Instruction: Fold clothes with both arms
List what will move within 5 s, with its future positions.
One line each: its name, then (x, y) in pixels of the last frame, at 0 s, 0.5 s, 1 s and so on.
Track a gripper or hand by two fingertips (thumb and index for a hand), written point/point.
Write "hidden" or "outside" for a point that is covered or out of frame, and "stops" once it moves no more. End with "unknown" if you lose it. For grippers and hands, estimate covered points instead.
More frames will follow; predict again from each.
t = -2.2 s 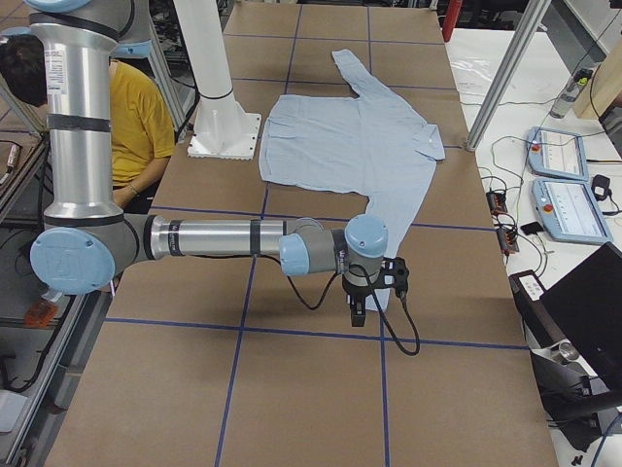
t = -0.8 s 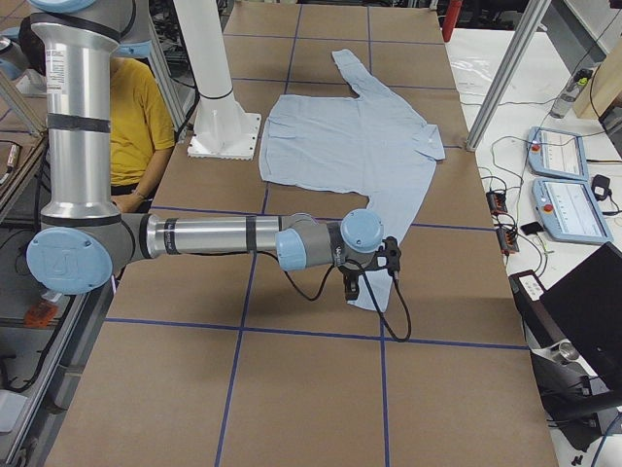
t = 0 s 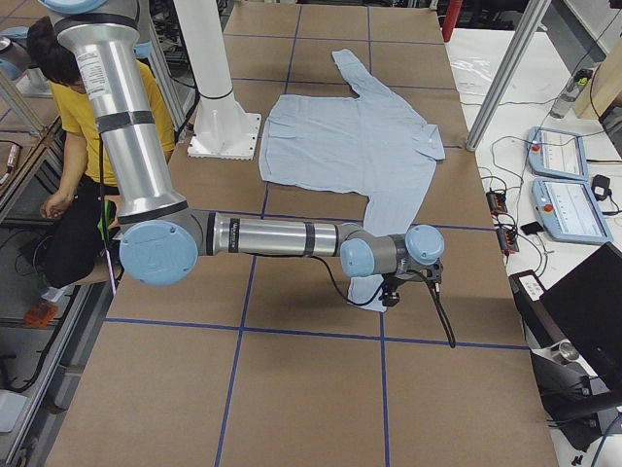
light blue shirt: (358, 156) (358, 156) (358, 156) (358, 156) (358, 156) (358, 155) (358, 155) (357, 152) (355, 147) (353, 145) (351, 143)
hand on the left: (45, 213)/(49, 218) (50, 211)/(53, 215) (55, 208)/(58, 213) (60, 205)/(63, 210) (59, 207)/(62, 212) (57, 210)/(60, 216) (56, 214)/(58, 220) (60, 220)/(61, 225) (69, 226)/(67, 230) (67, 228)/(63, 232) (63, 230)/(58, 234)
hand on the right: (101, 198)/(109, 226) (100, 198)/(109, 226) (100, 198)/(109, 226) (99, 198)/(109, 226) (99, 197)/(109, 226) (99, 198)/(109, 226) (99, 198)/(109, 226) (100, 204)/(110, 229) (103, 213)/(112, 233) (101, 215)/(112, 233) (99, 216)/(111, 233)
robot's right gripper: (381, 269)/(382, 298) (384, 274)/(385, 301) (381, 283)/(382, 308) (383, 296)/(384, 319) (380, 295)/(381, 317) (379, 298)/(380, 315) (384, 297)/(384, 297) (389, 239)/(389, 239) (380, 165)/(379, 165) (382, 115)/(382, 115) (385, 106)/(384, 106)

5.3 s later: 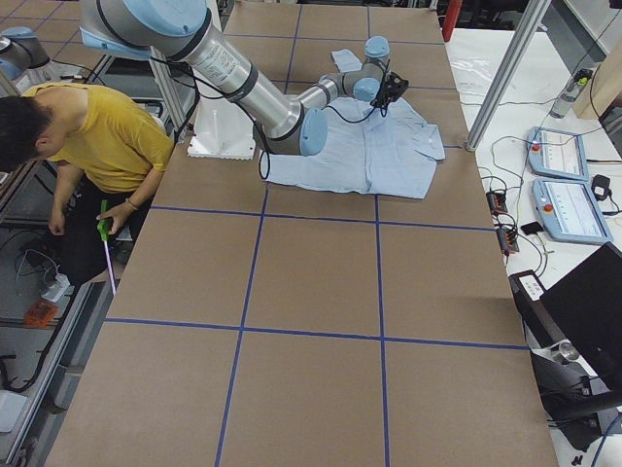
hand on the left: (60, 232)/(54, 234) (50, 221)/(43, 224) (39, 211)/(32, 213) (32, 204)/(24, 205) (31, 200)/(21, 201) (42, 215)/(32, 218) (47, 224)/(39, 228) (51, 234)/(45, 238) (46, 235)/(38, 239) (60, 238)/(52, 243) (100, 244)/(98, 253)
robot's left gripper: outside outside outside/(347, 3) (346, 16)/(346, 21) (343, 36)/(342, 40) (341, 43)/(340, 47) (339, 47)/(338, 52) (337, 51)/(336, 55) stops
robot's right gripper: (385, 108)/(385, 108) (384, 106)/(378, 112) (386, 98)/(371, 113) (379, 110)/(365, 126) (378, 109)/(364, 126) (377, 112)/(363, 129) (377, 113)/(363, 129) (382, 109)/(367, 127) (383, 113)/(368, 132) stops

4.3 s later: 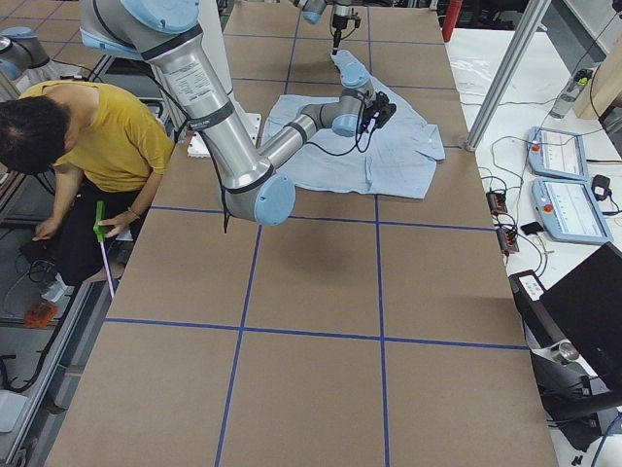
hand on the left: (43, 235)/(33, 239) (94, 243)/(91, 252) (98, 244)/(97, 253) (98, 243)/(98, 252) (100, 242)/(99, 251) (101, 241)/(101, 250) (101, 241)/(101, 249) (101, 239)/(102, 248) (101, 233)/(101, 242) (101, 220)/(100, 233) (102, 209)/(99, 229)
hand on the right: (98, 223)/(105, 236) (103, 219)/(104, 237) (102, 219)/(101, 237) (103, 219)/(102, 237) (105, 219)/(104, 239) (106, 219)/(105, 239) stops
robot's left gripper: (335, 55)/(335, 55) (334, 55)/(334, 55) (357, 60)/(357, 60) (380, 81)/(380, 81) (389, 102)/(389, 102) (388, 120)/(388, 120) (374, 131)/(379, 128) (356, 117)/(362, 111) (347, 97)/(352, 91) (350, 88)/(354, 83) (350, 88)/(354, 84)
robot's right gripper: (383, 113)/(367, 132) (383, 114)/(368, 132) (389, 123)/(373, 142) (394, 140)/(379, 160) (390, 156)/(376, 176) (387, 165)/(373, 185) (384, 172)/(370, 193) (370, 156)/(357, 176) (321, 154)/(308, 172) (284, 153)/(270, 168) (278, 164)/(265, 177)

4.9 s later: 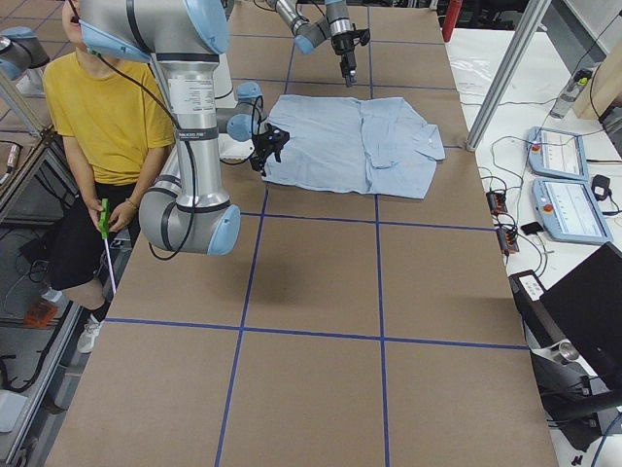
hand on the right: (110, 218)/(109, 231) (110, 218)/(108, 231) (111, 218)/(108, 231) (111, 218)/(108, 232) (111, 218)/(108, 232) (111, 218)/(109, 232) (111, 218)/(109, 232) (111, 219)/(107, 232) (108, 212)/(107, 226) (103, 199)/(104, 213) (59, 82)/(50, 88)
robot's left gripper: (351, 88)/(354, 84) (350, 88)/(354, 84) (350, 88)/(354, 84) (349, 87)/(353, 83) (339, 79)/(344, 78) (332, 82)/(336, 85) (315, 83)/(319, 89) (299, 91)/(301, 96) (291, 93)/(293, 99) (287, 95)/(289, 99) (283, 97)/(284, 100)
robot's right gripper: (279, 161)/(265, 175) (276, 170)/(264, 181) (273, 176)/(269, 181) (272, 178)/(272, 178) (273, 176)/(273, 176) (273, 176)/(273, 176) (272, 175)/(272, 175) (273, 173)/(273, 173) stops

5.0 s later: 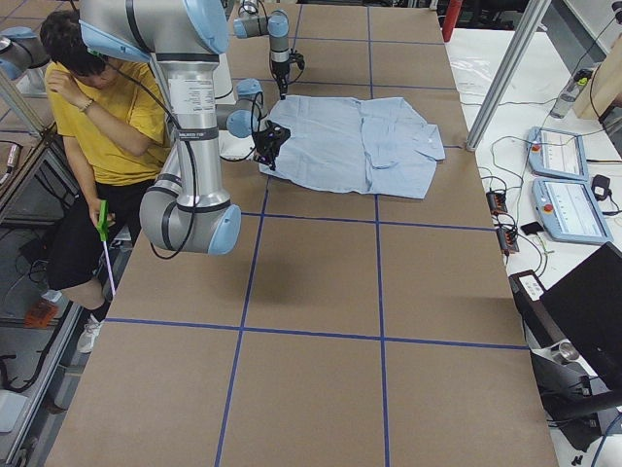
light blue shirt: (349, 145) (348, 144) (352, 142) (357, 139) (365, 139) (374, 141) (384, 143) (385, 144) stops
hand on the right: (56, 75)/(47, 81) (62, 78)/(54, 82) (66, 82)/(56, 83) (69, 85)/(55, 84) (73, 86)/(58, 86) (79, 87)/(62, 88) (84, 88)/(67, 89) (72, 83)/(57, 86) (63, 78)/(48, 84) (77, 76)/(59, 89) (84, 78)/(63, 92)
robot's left gripper: (283, 97)/(284, 100) (282, 95)/(282, 95) (276, 83)/(276, 83) (287, 72)/(287, 72) (325, 60)/(325, 60) (357, 64)/(357, 64) (383, 77)/(383, 77) (393, 83)/(393, 83) (397, 89)/(397, 89) stops
robot's right gripper: (274, 170)/(274, 170) (274, 169)/(274, 169) (272, 156)/(272, 156) (287, 135)/(287, 136) (316, 134)/(316, 134) (347, 148)/(347, 148) (380, 166)/(380, 167) (407, 174)/(407, 174) (413, 182)/(413, 182) (419, 187)/(419, 187) (419, 187)/(419, 187)

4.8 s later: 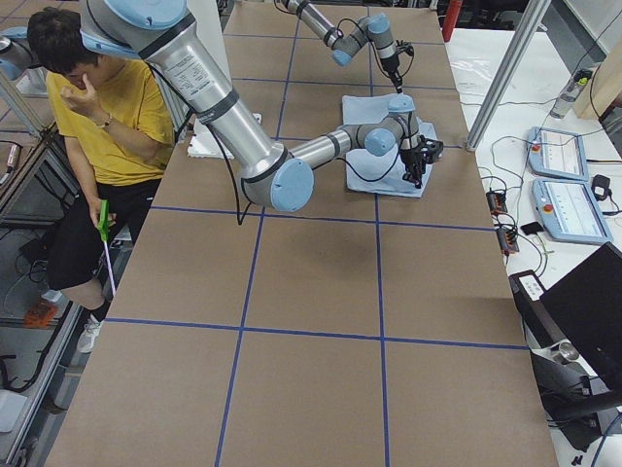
light blue shirt: (388, 147) (388, 147) (388, 147) (388, 147) (388, 147) (388, 147) (387, 147) (387, 147) (362, 155) (338, 162) (321, 167)
hand on the right: (85, 76)/(64, 91) (84, 80)/(62, 93) (83, 85)/(59, 94) (83, 86)/(57, 92) (85, 87)/(54, 90) (85, 88)/(54, 87) (82, 89)/(58, 85) (80, 90)/(62, 84) (74, 89)/(60, 84) (69, 87)/(58, 84) (65, 92)/(56, 91)
robot's left gripper: (400, 93)/(400, 93) (399, 92)/(400, 93) (390, 90)/(391, 92) (387, 88)/(389, 90) (387, 88)/(388, 90) (387, 88)/(388, 89) (387, 87)/(389, 88) (385, 85)/(387, 86) (385, 84)/(387, 86) (383, 83)/(385, 84) (361, 94)/(363, 95)
robot's right gripper: (419, 188)/(419, 188) (420, 182)/(418, 185) (406, 169)/(397, 184) (373, 176)/(358, 192) (362, 182)/(352, 193) (358, 187)/(350, 196) (354, 191)/(354, 191) (353, 184)/(353, 184) (324, 174)/(324, 174) (273, 174)/(273, 174) (235, 170)/(235, 170)

